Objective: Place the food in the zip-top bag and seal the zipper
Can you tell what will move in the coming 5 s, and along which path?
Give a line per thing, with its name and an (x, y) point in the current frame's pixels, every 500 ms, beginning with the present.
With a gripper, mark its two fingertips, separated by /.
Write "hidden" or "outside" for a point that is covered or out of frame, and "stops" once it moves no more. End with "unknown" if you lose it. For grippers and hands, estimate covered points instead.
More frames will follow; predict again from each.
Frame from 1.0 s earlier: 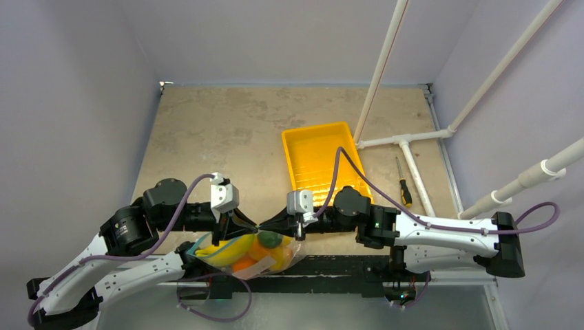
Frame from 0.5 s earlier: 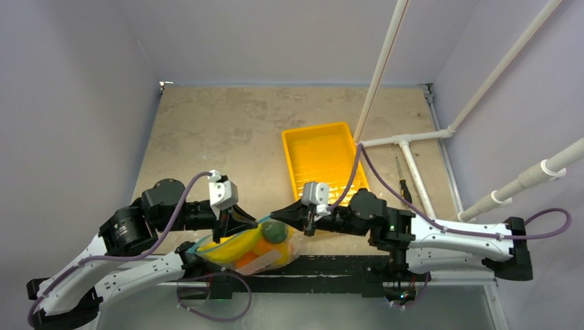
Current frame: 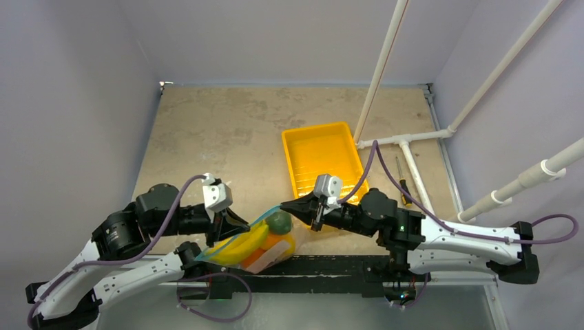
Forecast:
clear zip-top bag of fruit: (252, 242) (240, 245) (239, 250) (235, 252) (240, 244) (250, 228) (260, 214) (265, 207) (268, 200) (265, 202) (256, 218)
robot's left gripper: (250, 228)/(250, 228) (248, 230)/(248, 230) (249, 231)/(249, 231) (248, 233)/(248, 233) (248, 229)/(248, 229) (247, 219)/(247, 219) (233, 217)/(233, 217) (219, 215)/(219, 215) (213, 209)/(218, 217) (222, 186)/(238, 209) (240, 179)/(255, 208)
robot's right gripper: (281, 205)/(281, 205) (272, 217)/(276, 199) (256, 230)/(257, 209) (253, 234)/(253, 225) (253, 222)/(253, 222) (264, 200)/(264, 200) (277, 186)/(277, 186) (283, 180)/(283, 180) (288, 174)/(288, 174) (279, 185)/(279, 185) (270, 196)/(270, 196)

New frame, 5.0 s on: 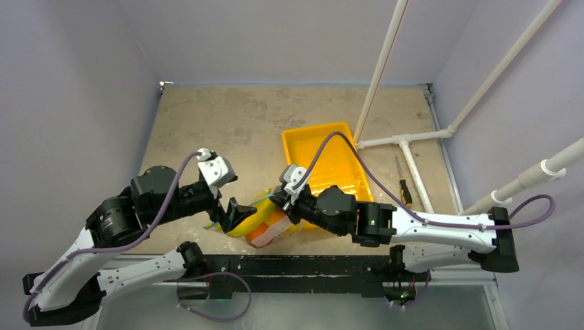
clear zip-top bag of fruit: (255, 219) (255, 219) (257, 215) (260, 207) (258, 198) (245, 168) (230, 141) (225, 135) (228, 145) (230, 156) (233, 169)
robot's left gripper: (240, 180)/(256, 209) (249, 191)/(261, 212) (260, 198)/(263, 203) (266, 197)/(266, 197) (255, 184)/(255, 184) (231, 153)/(231, 153) (215, 124)/(215, 124) (187, 115)/(187, 115) (211, 128)/(211, 128) (249, 159)/(249, 159) (255, 180)/(261, 182)
robot's right gripper: (270, 196)/(270, 196) (267, 197)/(267, 197) (269, 195)/(269, 195) (275, 196)/(275, 196) (291, 186)/(303, 173) (297, 184)/(314, 170) (293, 184)/(312, 170) (290, 189)/(308, 174) (292, 194)/(308, 178) (291, 196)/(307, 180) (289, 196)/(307, 183)

